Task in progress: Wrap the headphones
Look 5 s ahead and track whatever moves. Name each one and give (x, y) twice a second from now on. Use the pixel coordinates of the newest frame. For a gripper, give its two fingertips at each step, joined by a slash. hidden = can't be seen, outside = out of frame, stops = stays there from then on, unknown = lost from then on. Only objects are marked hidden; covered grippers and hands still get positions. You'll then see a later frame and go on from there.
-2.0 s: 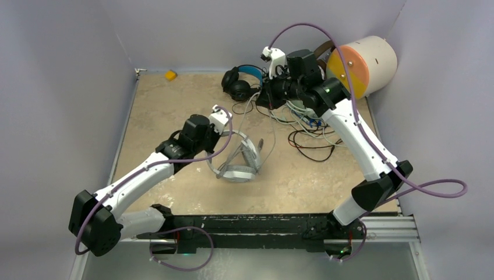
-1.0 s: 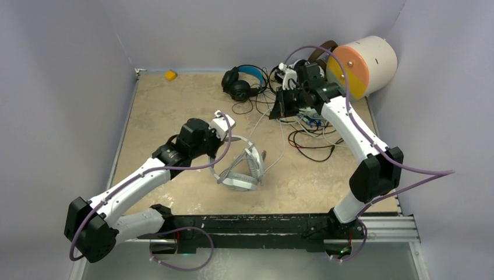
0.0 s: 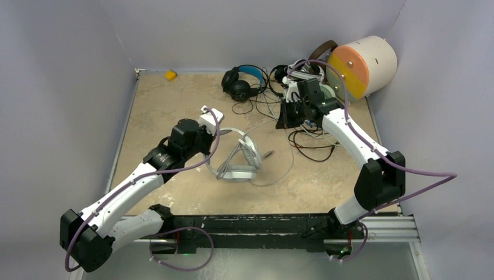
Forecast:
white-grey headphones: (234, 157) (244, 139) (249, 126) (246, 113) (240, 96) (226, 80) (213, 71) (208, 81) (208, 86) (226, 111) (234, 134)
robot's left gripper: (214, 136)/(215, 136) (219, 120)/(220, 120) (224, 117)/(225, 117) (221, 109)/(223, 109) (212, 94)/(213, 94) (204, 79)/(205, 79) (189, 82)/(190, 81) (184, 95)/(185, 94) (184, 96)/(185, 95) (201, 103)/(202, 103) (210, 114)/(211, 115)
robot's right gripper: (277, 126)/(277, 126) (265, 123)/(265, 123) (252, 133)/(253, 132) (244, 144)/(246, 142) (242, 155)/(245, 153) (236, 168)/(237, 168) (221, 191)/(221, 191) (215, 191)/(215, 191) (212, 178)/(212, 178) (229, 136)/(229, 136) (250, 125)/(250, 125)

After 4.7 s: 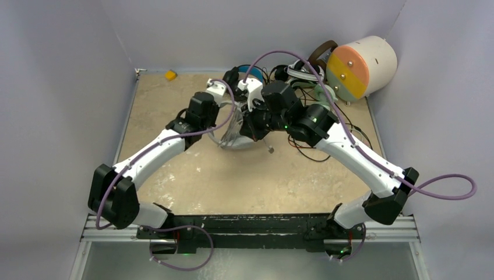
white-grey headphones: (235, 128) (234, 139) (237, 147) (240, 156) (244, 157) (248, 147) (250, 137) (252, 130) (245, 127) (236, 136) (230, 140)
robot's left gripper: (210, 111)/(211, 112) (211, 118)/(212, 118) (220, 126)/(221, 128) (223, 131)/(224, 132) (229, 133)/(230, 134) (227, 123)/(229, 124) (226, 123)/(227, 124) (227, 126)/(228, 126) (222, 132)/(223, 131) (211, 148)/(212, 147) (203, 154)/(204, 154)
robot's right gripper: (241, 131)/(241, 131) (258, 121)/(258, 121) (260, 121)/(260, 121) (269, 128)/(271, 128) (272, 129)/(274, 129) (273, 126)/(274, 126) (269, 130)/(269, 130) (265, 137)/(265, 137) (254, 146)/(254, 146) (243, 156)/(243, 156) (238, 160)/(239, 160)

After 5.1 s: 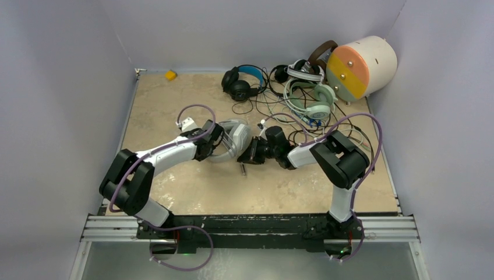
white-grey headphones: (228, 141) (215, 136) (210, 134) (210, 134) (210, 134) (210, 134) (205, 133) (168, 129) (156, 128) stops
robot's left gripper: (202, 152)/(203, 152) (192, 149)/(193, 149) (184, 156)/(194, 148) (181, 148)/(197, 135) (198, 131)/(218, 126) (247, 138)/(248, 138) (239, 139)/(240, 139) (200, 130)/(201, 129) (223, 131)/(234, 132) (222, 139)/(238, 142) (226, 139)/(241, 143)
robot's right gripper: (237, 160)/(238, 161) (238, 167)/(238, 167) (242, 159)/(242, 159) (247, 155)/(248, 155) (261, 152)/(263, 152) (280, 145)/(281, 145) (284, 146)/(286, 146) (284, 148)/(286, 148) (282, 148)/(284, 147) (295, 114)/(300, 114) (310, 101)/(331, 107)

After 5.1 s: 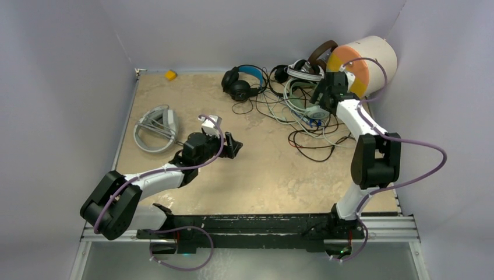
mint green headphones: (310, 101) (306, 100) (299, 108) (284, 132) (283, 146) (274, 159) (274, 165) (277, 168) stops
black and blue headphones: (243, 83) (243, 83) (245, 85) (248, 93) (248, 100) (247, 108) (247, 110) (247, 110) (247, 110) (248, 115) (267, 110)
robot's left gripper: (227, 139)/(242, 144) (230, 140)/(244, 146) (231, 142)/(245, 148) (234, 143)/(246, 149) (235, 142)/(247, 148) (224, 136)/(242, 141) (217, 137)/(236, 138) (210, 136)/(229, 134) (208, 136)/(225, 134) (210, 137)/(227, 135) (212, 139)/(228, 138)
robot's right gripper: (316, 101)/(335, 110) (314, 100)/(327, 114) (319, 114)/(326, 121) (305, 134)/(315, 138) (302, 142)/(312, 143) (290, 151)/(300, 150) (284, 151)/(302, 149) (272, 133)/(285, 129) (250, 146)/(262, 140) (263, 144)/(263, 144) (302, 97)/(302, 97)

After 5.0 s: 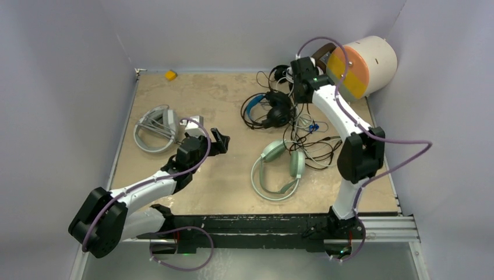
mint green headphones: (278, 169) (278, 169) (278, 169) (269, 163) (259, 155) (249, 148) (249, 147) (250, 147) (251, 150) (252, 153) (255, 154)
robot's left gripper: (211, 138)/(228, 137) (215, 140)/(232, 140) (225, 144)/(243, 147) (248, 170)/(266, 172) (245, 163)/(252, 162) (216, 124)/(235, 121) (214, 154)/(232, 149) (219, 163)/(236, 158) (222, 164)/(239, 159) (226, 160)/(238, 156) (228, 164)/(231, 163)
robot's right gripper: (302, 101)/(302, 101) (288, 76)/(305, 73) (282, 125)/(301, 121) (288, 150)/(305, 149) (278, 163)/(293, 162) (260, 172)/(276, 170) (260, 145)/(281, 141) (260, 141)/(278, 138) (268, 147)/(277, 147) (267, 146)/(278, 146) (264, 146)/(279, 145)

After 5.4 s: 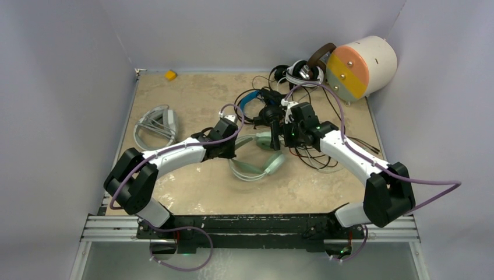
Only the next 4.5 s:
mint green headphones: (257, 155) (260, 159) (262, 162) (262, 162) (261, 162) (260, 161) (253, 157) (227, 141) (167, 119) (121, 108)
robot's left gripper: (233, 154)/(234, 154) (241, 157)/(241, 157) (240, 154)/(246, 156) (234, 155)/(252, 161) (231, 154)/(245, 158) (234, 153)/(235, 154) (223, 152)/(224, 152) (191, 139)/(192, 139) (134, 118)/(136, 117) (49, 133)/(51, 132)
robot's right gripper: (271, 146)/(290, 141) (271, 149)/(289, 143) (274, 152)/(284, 147) (274, 151)/(284, 147) (274, 151)/(284, 147) (272, 152)/(288, 145) (280, 141)/(300, 137) (286, 134)/(304, 135) (274, 129)/(290, 131) (299, 128)/(306, 132)

